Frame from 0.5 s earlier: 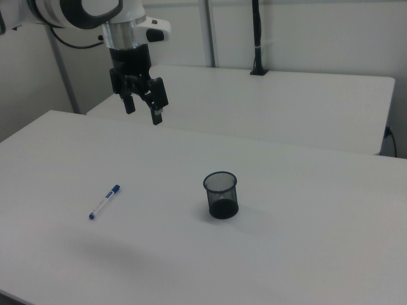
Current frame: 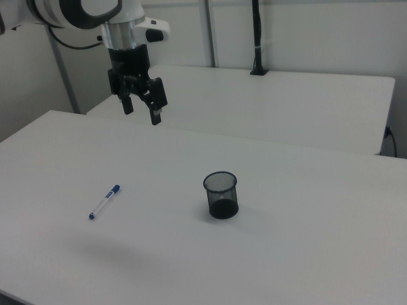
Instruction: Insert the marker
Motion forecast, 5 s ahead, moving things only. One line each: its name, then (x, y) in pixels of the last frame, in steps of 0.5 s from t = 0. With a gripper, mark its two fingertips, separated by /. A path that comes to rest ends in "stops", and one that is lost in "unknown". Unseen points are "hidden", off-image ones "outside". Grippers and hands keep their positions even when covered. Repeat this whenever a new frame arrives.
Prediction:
blue and white marker: (104, 202) (104, 202) (104, 202) (104, 202) (104, 202) (104, 202) (104, 202) (106, 197) (108, 186) (111, 176) (139, 167)
gripper: (157, 123)/(132, 113) (152, 123)/(126, 114) (148, 123)/(122, 115) (117, 119)/(89, 114) (107, 146)/(82, 143) (119, 174)/(96, 170) (118, 189)/(99, 186) (113, 195)/(101, 193) (109, 194)/(105, 193) (114, 182)/(110, 182) (150, 142)/(146, 141)

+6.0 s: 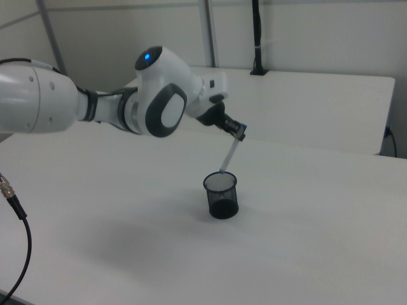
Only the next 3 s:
blue and white marker: (233, 149) (229, 171) (225, 189) stops
gripper: (243, 137)/(239, 135) (239, 159)/(235, 157) (237, 158)/(219, 150) (180, 145)/(160, 138) (138, 138)/(115, 133) (149, 134)/(125, 128) unknown

